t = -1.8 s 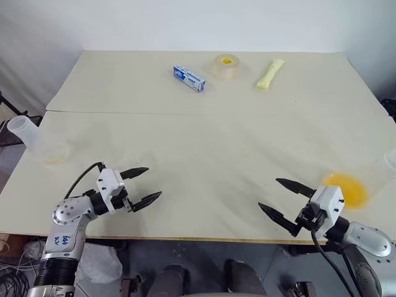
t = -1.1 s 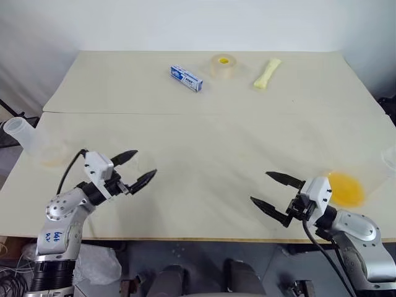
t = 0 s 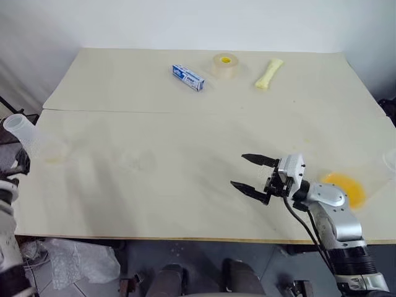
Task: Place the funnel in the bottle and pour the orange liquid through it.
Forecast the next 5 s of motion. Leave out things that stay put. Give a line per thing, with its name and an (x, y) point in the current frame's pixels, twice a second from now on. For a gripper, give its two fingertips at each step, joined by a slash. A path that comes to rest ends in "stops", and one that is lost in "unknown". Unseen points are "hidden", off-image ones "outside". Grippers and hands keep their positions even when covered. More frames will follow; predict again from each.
small translucent plastic flask: (40, 142) (40, 142) (56, 125) (136, 112) (205, 131) (221, 150) (222, 152) stops
left gripper: (0, 150)/(23, 148) (20, 126)/(43, 127) (35, 107)/(60, 105) (129, 94)/(146, 100) (211, 113)/(218, 128) (222, 129)/(228, 146) (201, 124)/(209, 143) (180, 119)/(190, 139) (116, 146)/(134, 162) (94, 164)/(119, 174) (100, 163)/(122, 169)
right gripper: (230, 181)/(241, 155) (226, 181)/(238, 154) (233, 177)/(247, 149) (244, 175)/(260, 148) (254, 182)/(274, 156) (260, 186)/(282, 161) (264, 185)/(286, 160) (267, 184)/(290, 158) (269, 186)/(288, 159) (267, 185)/(283, 158) (265, 186)/(281, 159)

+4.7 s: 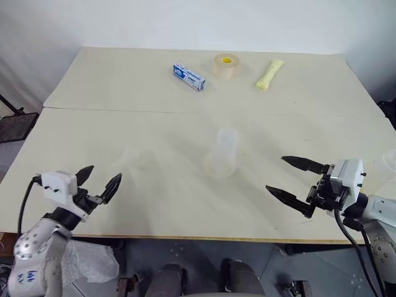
clear funnel: (128, 160) (128, 161) (127, 161) (131, 148) (154, 114) (197, 114) (211, 120) (217, 123) (224, 126) (230, 129) (228, 130)
left gripper: (94, 165)/(121, 173) (105, 162)/(123, 166) (115, 159)/(124, 160) (127, 143)/(131, 144) (150, 106)/(153, 108) (192, 106)/(194, 108) (205, 114)/(206, 116) (209, 117)/(211, 119) (216, 119)/(217, 122) (222, 123)/(224, 128) (205, 90)/(207, 110)
right gripper: (265, 185)/(281, 158) (265, 187)/(281, 159) (265, 188)/(281, 160) (266, 190)/(282, 162) (267, 189)/(285, 163) (265, 184)/(286, 158) (264, 181)/(284, 154) (264, 178)/(284, 149) (264, 175)/(284, 145) (264, 177)/(284, 147) (277, 179)/(303, 151)

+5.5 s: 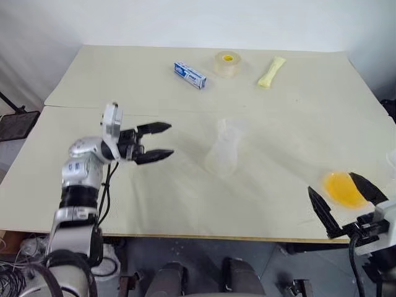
large clear conical flask: (361, 178) (361, 178) (361, 178) (361, 178) (361, 178) (354, 146) (329, 117) (298, 101) (278, 87) (280, 77) (281, 74)
left gripper: (172, 126)/(174, 151) (180, 137)/(181, 166) (184, 142)/(187, 171) (186, 140)/(190, 170) (184, 142)/(189, 170) (184, 139)/(188, 167) (183, 135)/(186, 163) (183, 132)/(185, 160) (183, 129)/(185, 157) (184, 126)/(186, 154) (185, 123)/(186, 151)
right gripper: (309, 186)/(350, 173) (368, 197)/(395, 192) (367, 175)/(395, 172) (366, 163)/(395, 161) (372, 149)/(395, 148) (356, 117)/(384, 116) (318, 96)/(345, 91) (274, 103)/(284, 83) (244, 109)/(244, 79) (239, 113)/(238, 80) (240, 115)/(237, 83)

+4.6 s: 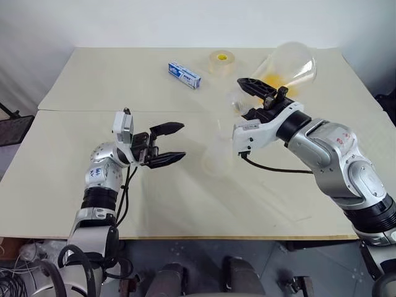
large clear conical flask: (280, 75) (281, 74) (281, 74) (281, 73) (282, 72) (281, 71) (281, 69) (280, 68) (282, 73) (296, 109) (309, 137)
left gripper: (185, 125)/(186, 153) (185, 122)/(186, 150) (184, 119)/(186, 148) (183, 118)/(185, 146) (181, 118)/(183, 145) (176, 122)/(178, 148) (174, 124)/(176, 150) (173, 124)/(175, 151) (174, 123)/(176, 149) (177, 123)/(178, 148) (179, 123)/(181, 148)
right gripper: (239, 113)/(237, 80) (240, 115)/(236, 84) (241, 118)/(236, 88) (241, 120)/(235, 91) (242, 120)/(235, 92) (242, 119)/(235, 90) (242, 118)/(234, 90) (241, 116)/(234, 87) (246, 110)/(246, 82) (279, 110)/(294, 97) (308, 109)/(338, 107)

